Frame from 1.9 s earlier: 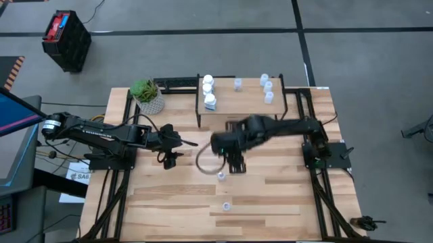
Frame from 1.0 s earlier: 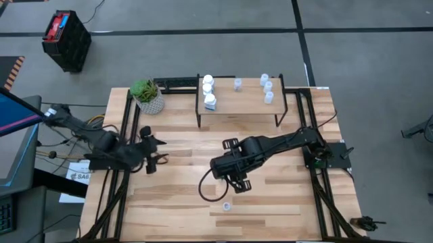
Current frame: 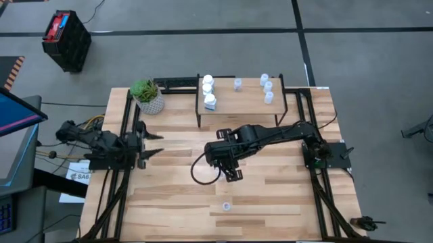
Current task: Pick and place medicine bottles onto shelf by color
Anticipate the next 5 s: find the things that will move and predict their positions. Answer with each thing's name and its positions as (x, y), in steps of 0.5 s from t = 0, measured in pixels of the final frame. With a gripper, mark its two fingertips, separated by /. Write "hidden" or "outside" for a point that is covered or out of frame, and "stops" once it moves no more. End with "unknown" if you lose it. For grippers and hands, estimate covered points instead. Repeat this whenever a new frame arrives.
robot's left gripper: (164, 138)/(164, 148) (168, 144)/(167, 154) stops
robot's right gripper: (223, 163)/(221, 154) (220, 160)/(219, 152) (228, 165)/(227, 157) (232, 174)/(230, 166) (229, 167)/(228, 159) (223, 171)/(223, 163) (221, 177)/(222, 169) stops

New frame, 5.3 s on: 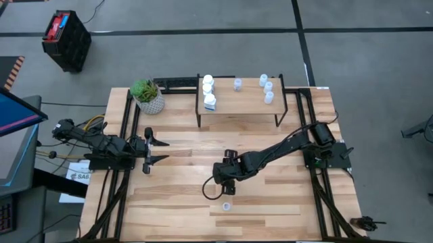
robot's right gripper: (221, 179)/(222, 168) (221, 176)/(222, 170) (225, 140)/(228, 134) (236, 100)/(240, 96) (235, 96)/(240, 92) (234, 96)/(242, 91) (232, 94)/(239, 87) (226, 153)/(229, 143) (228, 195)/(227, 184) (224, 204)/(224, 192) (225, 216)/(225, 204)

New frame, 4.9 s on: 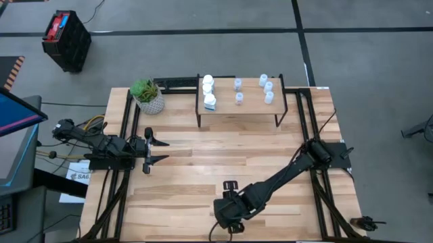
robot's right gripper: (225, 214)/(224, 202) (228, 214)/(227, 202) (225, 212)/(224, 200) (226, 212)/(225, 200) (227, 213)/(226, 200) (226, 213)/(225, 201) (226, 212)/(224, 200) (225, 209)/(224, 200) (220, 187)/(219, 180) (228, 140)/(229, 133) (248, 110)/(252, 105)

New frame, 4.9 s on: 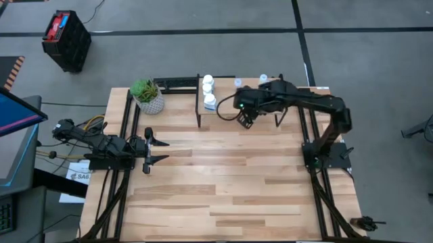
robot's right gripper: (248, 110)/(252, 105) (238, 110)/(242, 105) (235, 106)/(239, 102) (235, 106)/(239, 102) (233, 107)/(240, 101) (233, 100)/(241, 94) (249, 123)/(255, 114) (261, 139)/(266, 127) (259, 153)/(261, 142) (259, 142)/(259, 132) (263, 147)/(264, 138)

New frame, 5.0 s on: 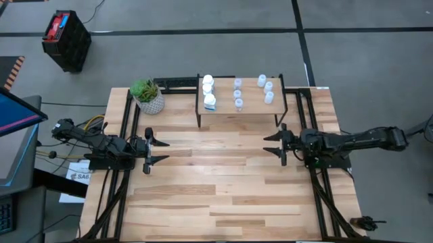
robot's left gripper: (170, 146)/(170, 156) (170, 146)/(170, 156) (170, 146)/(170, 156) (170, 146)/(170, 156) (161, 123)/(163, 129) (155, 116)/(159, 119) (154, 117)/(159, 119) (160, 119)/(164, 124) (162, 100)/(169, 106) (190, 78)/(194, 86) (199, 81)/(199, 81)
robot's right gripper: (263, 147)/(264, 138) (268, 142)/(269, 132) (269, 138)/(271, 128) stops

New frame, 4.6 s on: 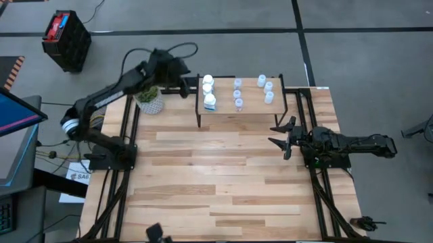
robot's left gripper: (191, 73)/(195, 81) (198, 81)/(199, 81) (202, 88)/(202, 88) (206, 85)/(206, 85) (217, 90)/(217, 90) (222, 90)/(222, 90) (215, 93)/(215, 93) (205, 92)/(205, 92) (199, 95)/(199, 95) (208, 91)/(208, 91) (222, 93)/(222, 93)

